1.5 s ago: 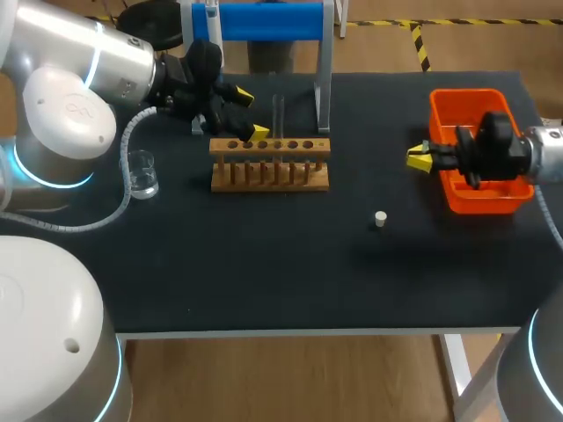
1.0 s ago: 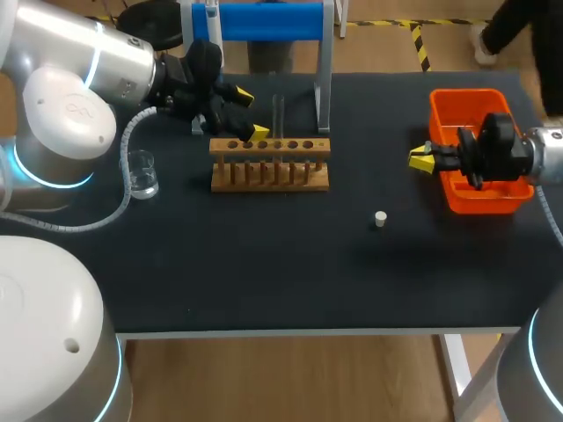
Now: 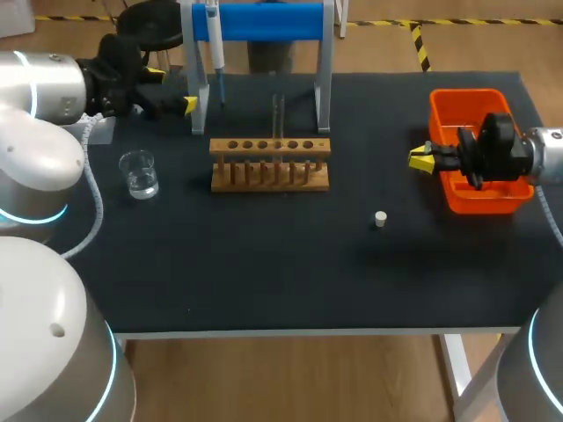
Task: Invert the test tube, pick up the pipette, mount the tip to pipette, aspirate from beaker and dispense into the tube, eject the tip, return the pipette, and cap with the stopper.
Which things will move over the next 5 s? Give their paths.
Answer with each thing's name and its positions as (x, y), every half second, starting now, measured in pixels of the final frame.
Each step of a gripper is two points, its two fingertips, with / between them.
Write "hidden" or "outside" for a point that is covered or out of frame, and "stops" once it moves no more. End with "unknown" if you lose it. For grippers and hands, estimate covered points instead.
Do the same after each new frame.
robot's left gripper: (166, 77)/(194, 99) (154, 56)/(189, 73) (163, 45)/(202, 55) (175, 40)/(216, 46) (184, 34)/(226, 38) (189, 28)/(231, 31) (190, 22)/(232, 24) (190, 22)/(229, 24) (201, 22)/(222, 24) stops

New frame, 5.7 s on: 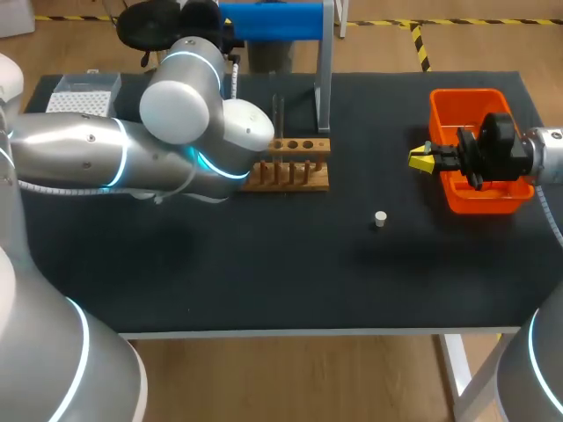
white and blue pipette: hidden hidden hidden hidden (204, 32) (195, 30) (192, 27) (195, 29) (198, 33) (205, 35) (245, 40)
robot's left gripper: (205, 21)/(224, 22) (206, 21)/(226, 22) (209, 22)/(220, 22) (206, 6)/(218, 7) (204, 1)/(216, 2) outside/(204, 3) outside (196, 5)/(205, 10) (206, 6)/(211, 12) (214, 9)/(217, 16) (253, 9)/(257, 17)

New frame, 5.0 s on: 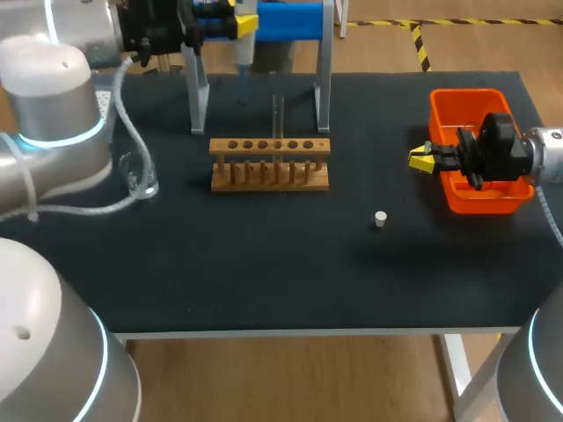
white and blue pipette: (245, 40) (267, 47) (275, 43) (285, 35) (291, 36) (296, 39) stops
translucent blue pipette tip: (426, 154) (426, 154) (426, 154) (426, 154) (426, 154) (426, 154) (426, 154) (426, 154) (401, 147) (380, 147) (359, 148)
robot's left gripper: (253, 9)/(257, 17) (275, 15)/(280, 24) (282, 10)/(287, 19) outside/(300, 7) (306, 1)/(310, 10) stops
robot's right gripper: (407, 160)/(407, 158) (407, 160)/(407, 158) (407, 160)/(407, 158) (407, 160)/(407, 158) (407, 160)/(407, 158) (407, 160)/(407, 158) (407, 160)/(407, 158) (407, 160)/(407, 157) (383, 152)/(382, 150) (353, 150)/(352, 148) (329, 154)/(328, 151)

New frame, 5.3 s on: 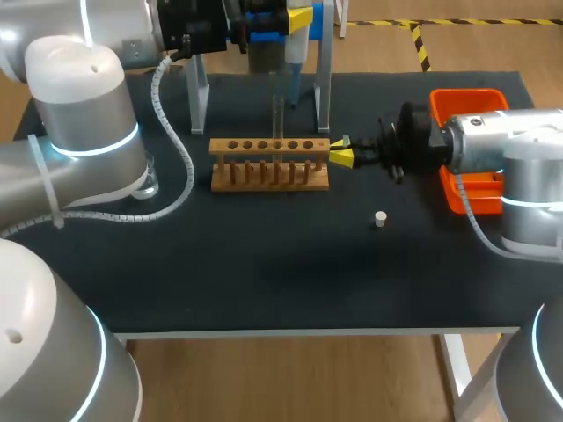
translucent blue pipette tip: (346, 149) (339, 148) (332, 147) (318, 142) (304, 137) (297, 135) (293, 132) (290, 129) (290, 127) stops
robot's right gripper: (326, 155)/(326, 153) (322, 158)/(321, 155) (315, 155)/(315, 153) (299, 147)/(299, 145) (283, 142)/(283, 140) (277, 140)/(276, 137) (274, 137)/(273, 135) (271, 134)/(271, 131) (271, 132)/(271, 129) stops

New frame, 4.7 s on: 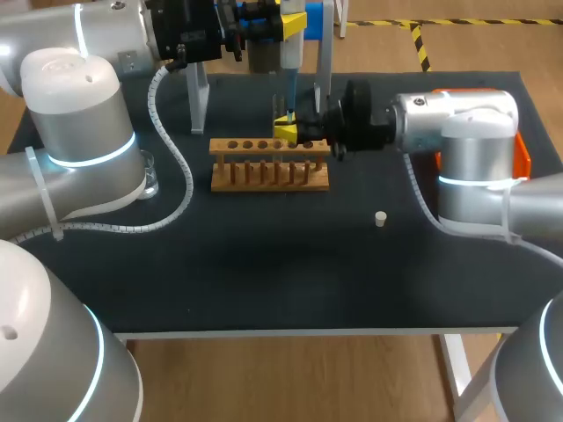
white and blue pipette: (292, 42) (292, 42) (292, 41) (293, 41) (292, 37) (292, 35) (292, 41) (292, 42) (292, 42) (292, 42) (255, 42)
translucent blue pipette tip: (289, 124) (291, 123) (292, 122) (294, 122) (293, 118) (292, 116) (291, 121) (290, 123) (290, 123) (290, 123) (252, 124)
robot's left gripper: (302, 6)/(306, 15) (302, 5)/(306, 14) (302, 5)/(306, 14) (302, 6)/(306, 15) (302, 4)/(306, 13) outside/(306, 7) (302, 6)/(306, 15) (302, 6)/(306, 15) (302, 6)/(306, 15) (302, 6)/(306, 15) (264, 7)/(269, 16)
robot's right gripper: (271, 129)/(271, 127) (271, 127)/(271, 125) (273, 127)/(273, 125) (276, 127)/(275, 125) (275, 125)/(274, 122) (273, 115)/(272, 113) (277, 131)/(275, 116) (308, 167)/(303, 131) (319, 172)/(314, 135) stops

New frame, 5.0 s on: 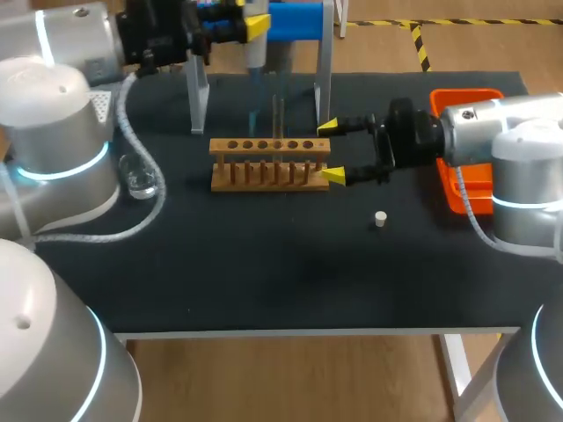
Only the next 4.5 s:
white and blue pipette: (255, 42) (187, 53) (151, 60) (137, 63) (123, 66) (117, 68) stops
translucent blue pipette tip: (252, 124) (190, 132) (161, 136) (150, 138) (139, 140) stops
robot's left gripper: (264, 7)/(269, 16) (188, 22)/(194, 31) (133, 36)/(139, 45) (116, 40)/(122, 49) stops
robot's right gripper: (319, 172)/(314, 135) (319, 172)/(314, 135) (319, 173)/(314, 135) (319, 173)/(314, 135) (319, 173)/(314, 135) (319, 173)/(314, 135) (308, 174)/(305, 137) (247, 184)/(251, 144) (206, 194)/(219, 159) (185, 198)/(200, 163)

